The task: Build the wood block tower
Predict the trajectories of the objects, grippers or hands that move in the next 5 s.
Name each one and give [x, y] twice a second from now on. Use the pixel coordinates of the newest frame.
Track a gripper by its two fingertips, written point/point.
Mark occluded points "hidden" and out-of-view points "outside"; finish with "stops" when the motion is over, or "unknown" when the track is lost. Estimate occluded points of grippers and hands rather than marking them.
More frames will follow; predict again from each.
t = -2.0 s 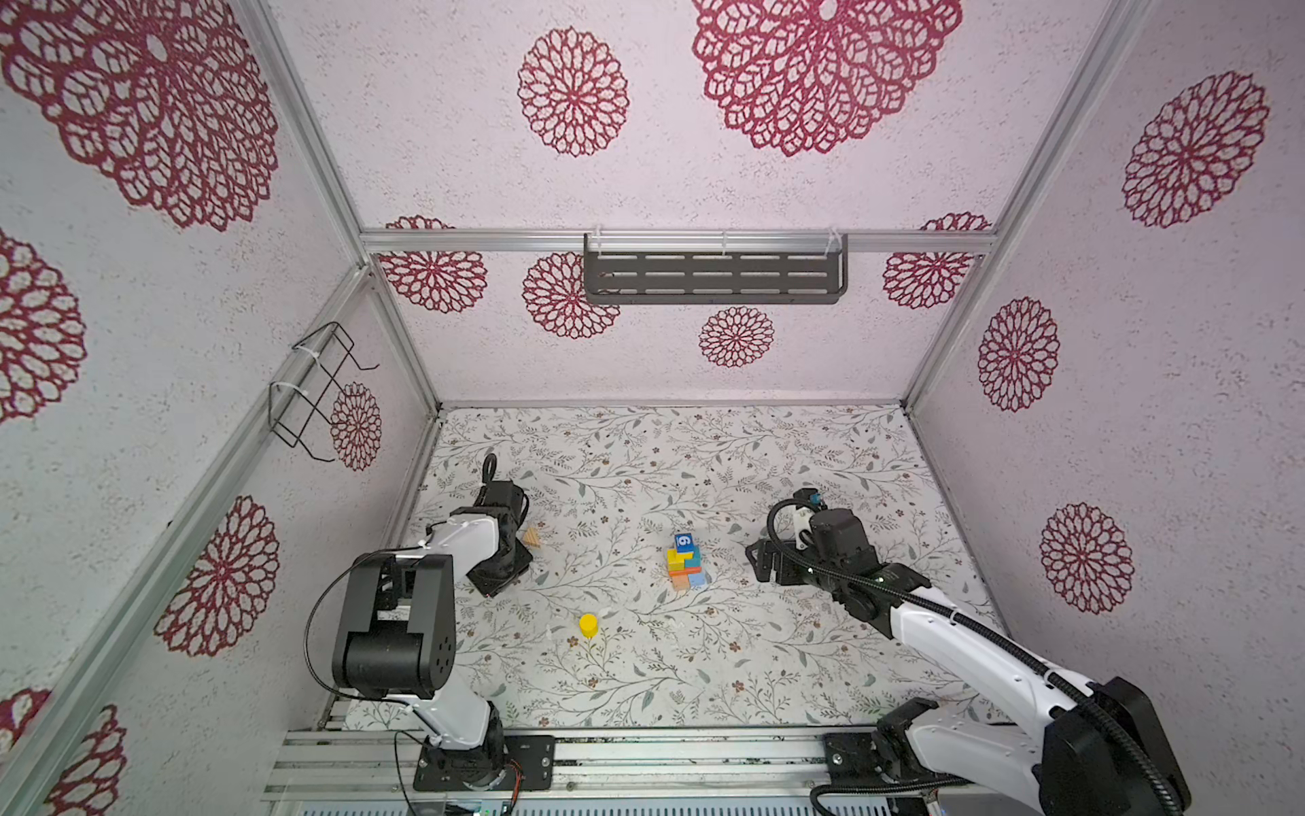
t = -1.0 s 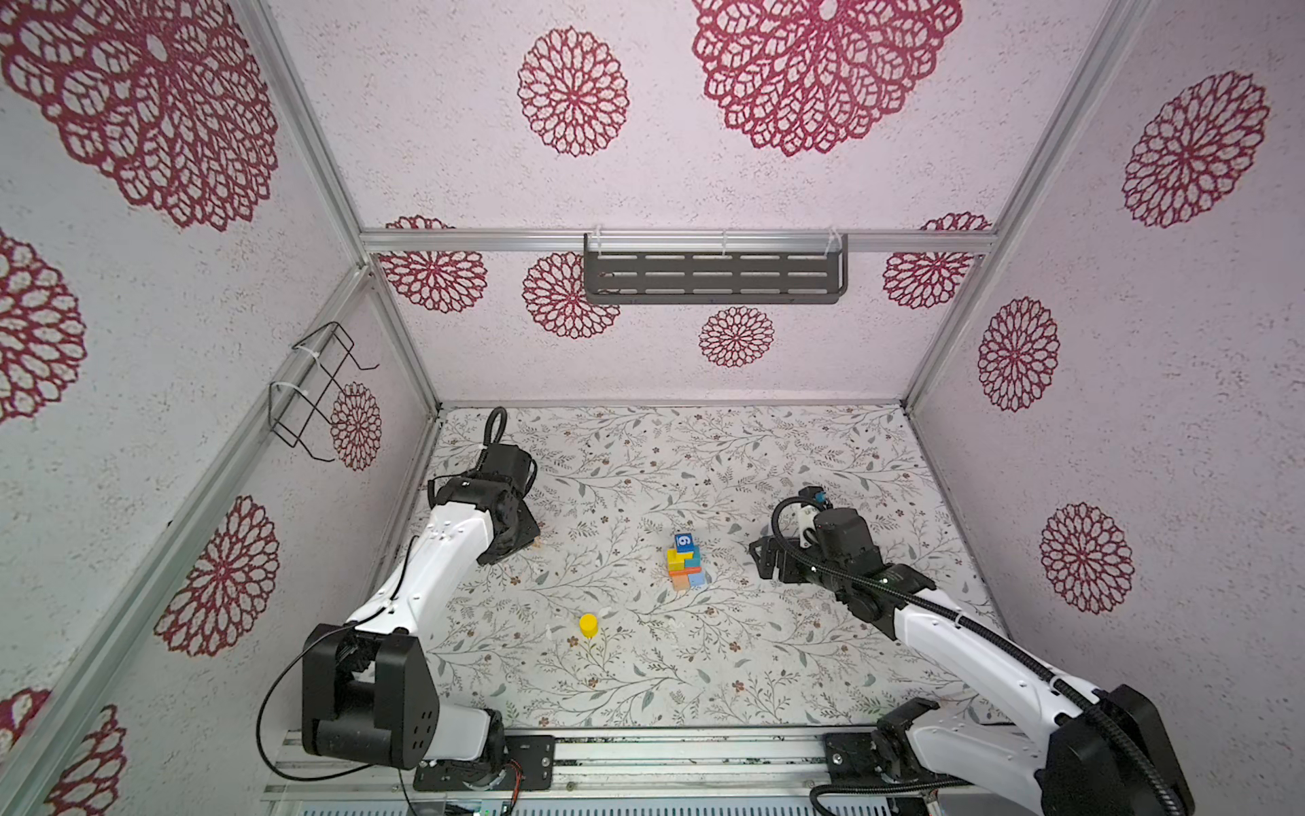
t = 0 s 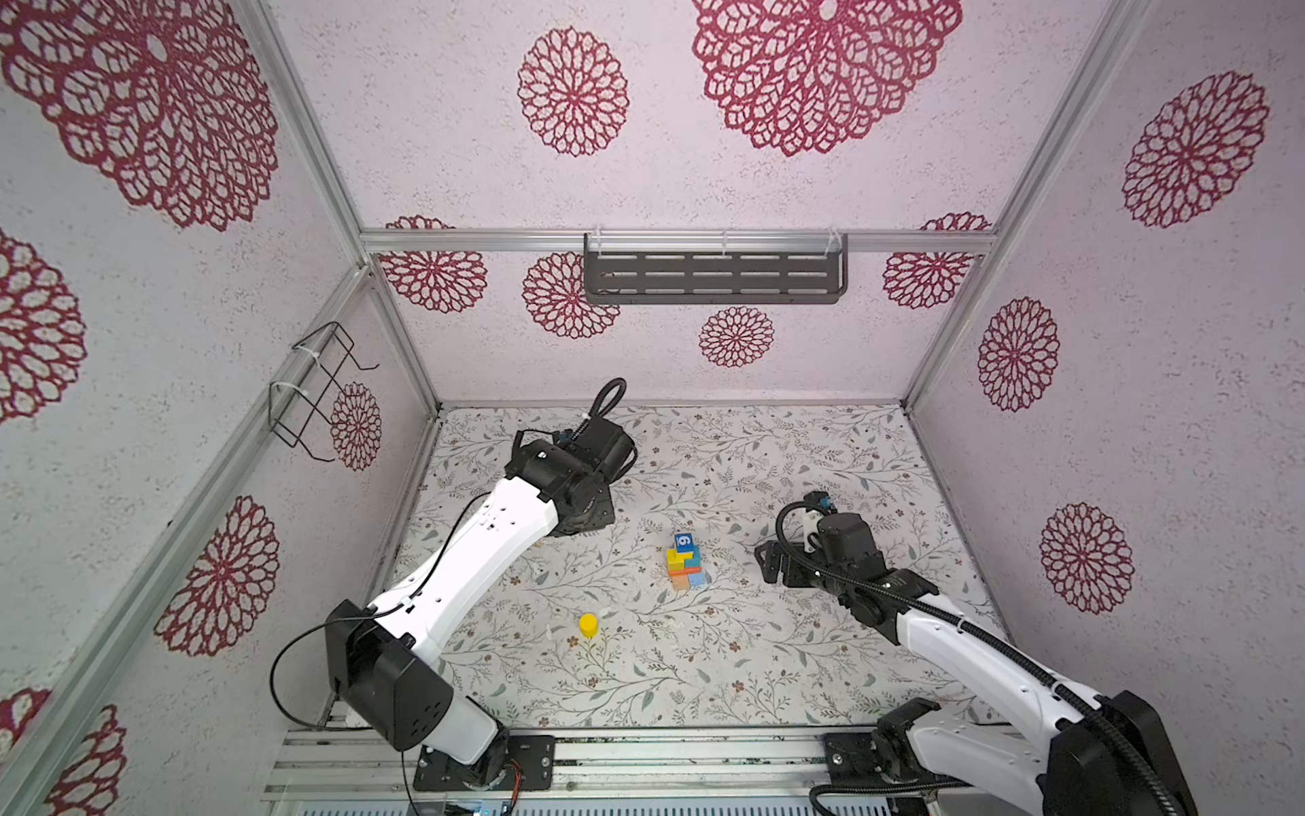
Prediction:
robot's left gripper: [570, 520]/[589, 516] [630, 502]/[648, 499] [659, 509]/[678, 506] [674, 523]/[692, 521] [678, 529]/[695, 527] stops

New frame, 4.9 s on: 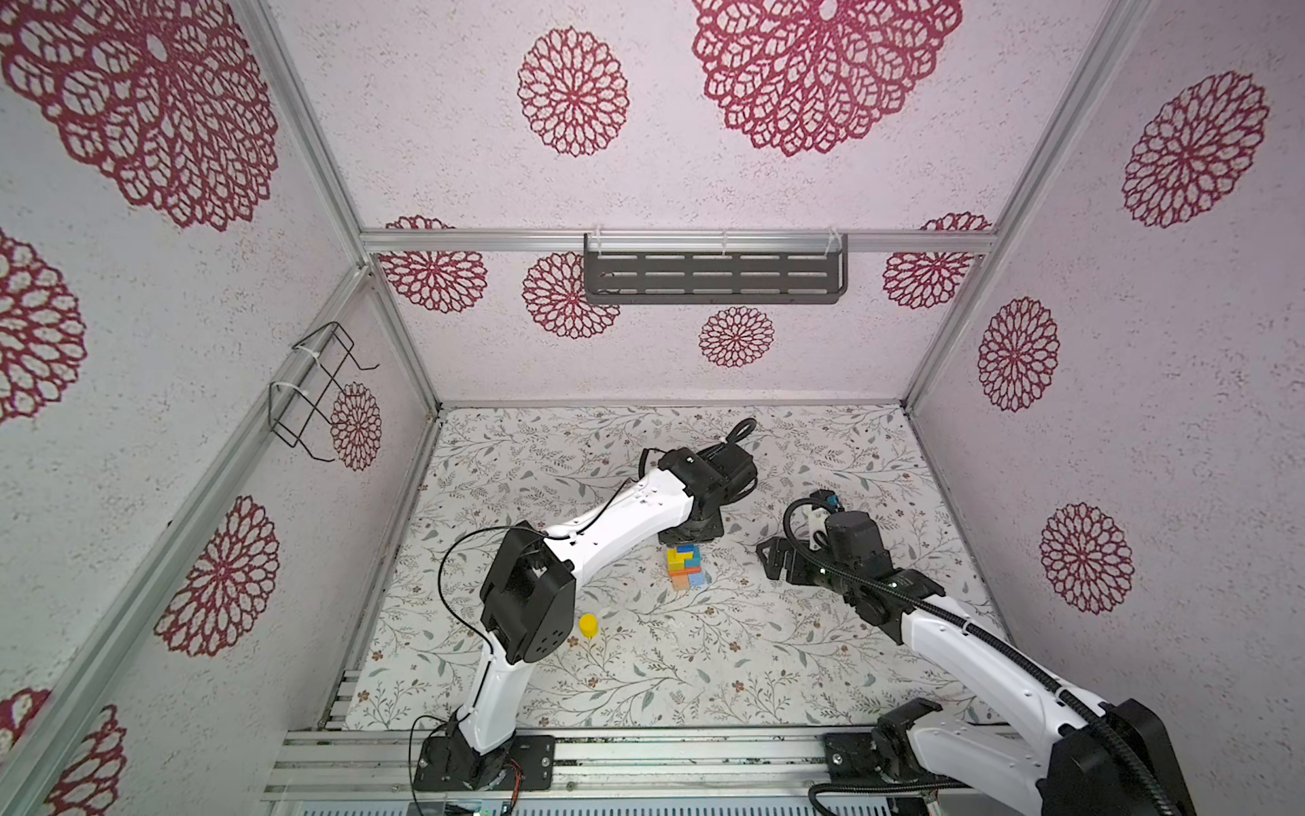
robot's left gripper: [675, 535]/[692, 532] [675, 536]/[692, 534] [666, 536]/[701, 532] [631, 515]/[688, 506] [556, 542]/[612, 525] [511, 563]/[566, 539] [469, 580]/[521, 547] stops
robot's right gripper: [758, 549]/[803, 553] [758, 550]/[802, 553] [758, 549]/[803, 553] [772, 549]/[818, 552] [755, 547]/[800, 542] [675, 551]/[708, 540] [602, 572]/[634, 555] [583, 616]/[616, 597] [576, 632]/[604, 615] stops

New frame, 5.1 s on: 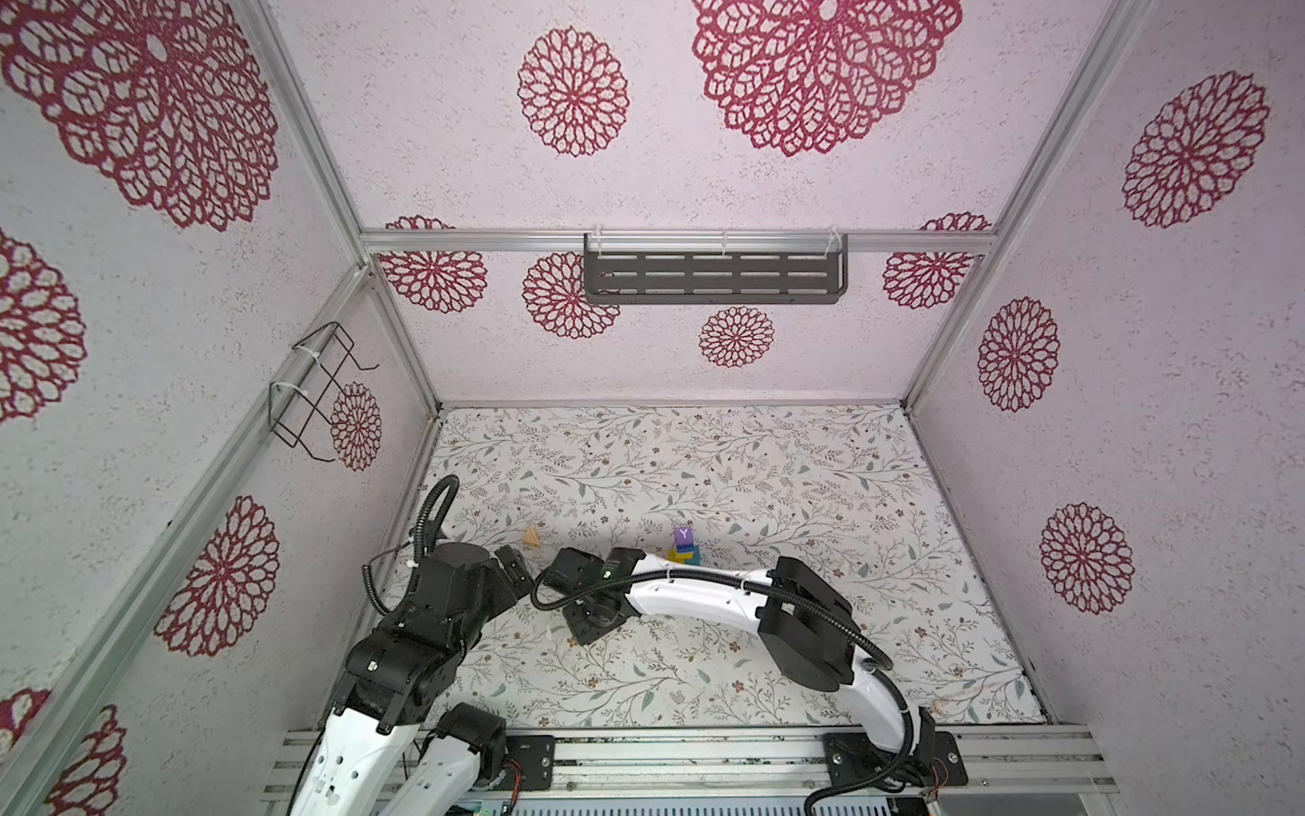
robot's left gripper: [469, 588]/[521, 555] [474, 582]/[528, 553] [487, 563]/[541, 538] [528, 558]/[578, 535] [543, 555]/[591, 533] stops
robot's right gripper: [583, 629]/[598, 620] [593, 602]/[608, 594] [623, 548]/[639, 541] [666, 525]/[683, 519] [683, 520]/[699, 514] stops

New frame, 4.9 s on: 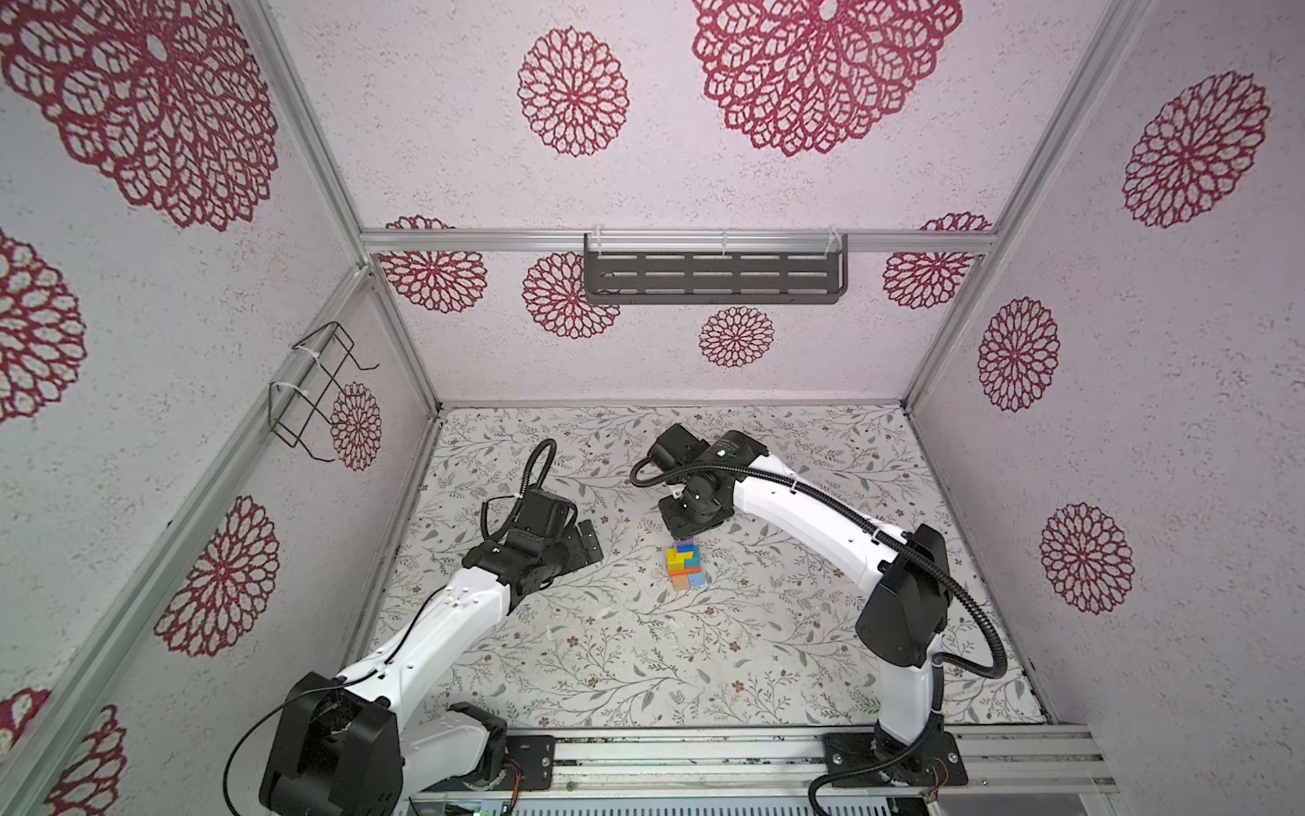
robot's left gripper: [549, 559]/[596, 541] [549, 560]/[596, 541] [548, 560]/[596, 541] [547, 560]/[595, 541] [545, 556]/[594, 538] [522, 551]/[569, 528] [507, 539]/[532, 525] [511, 546]/[538, 531] [511, 538]/[537, 527] stops
robot's right gripper: [678, 529]/[694, 522] [677, 532]/[693, 526] [677, 532]/[693, 525] [674, 533]/[699, 522] [669, 531]/[702, 516] [686, 522]/[725, 505] [745, 520]/[788, 511] [763, 530]/[805, 527] stops

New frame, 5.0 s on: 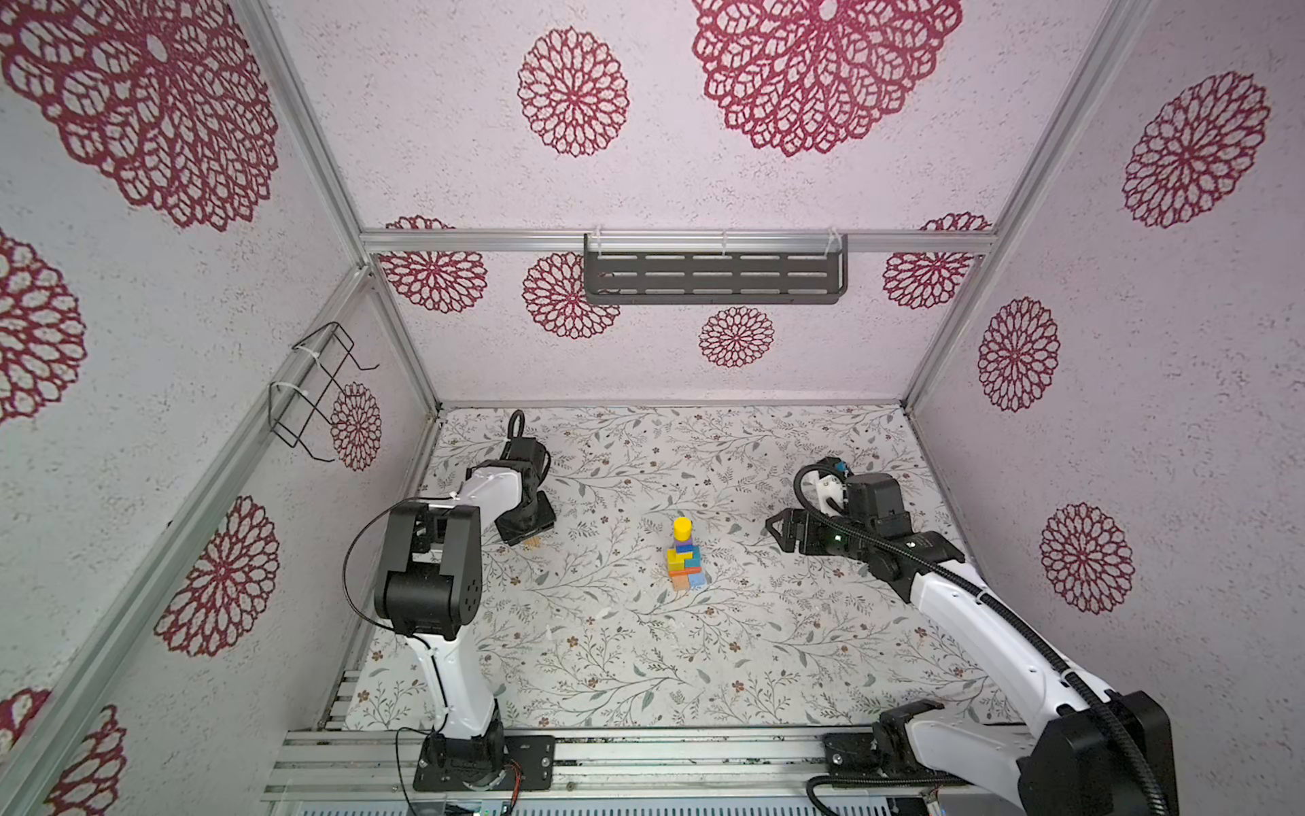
natural wood block: [530, 537] hidden hidden hidden [547, 480] stops
robot's left gripper: [519, 538]/[540, 529] [521, 543]/[540, 534] [524, 541]/[538, 534] [530, 502]/[544, 497] [541, 479]/[555, 472] stops
robot's right gripper: [767, 523]/[805, 526] [767, 524]/[804, 526] [766, 524]/[804, 526] [763, 516]/[798, 509] [691, 521]/[723, 489] [625, 531]/[636, 501] [579, 529]/[579, 504] [553, 514]/[549, 501] [556, 487]/[552, 477] stops

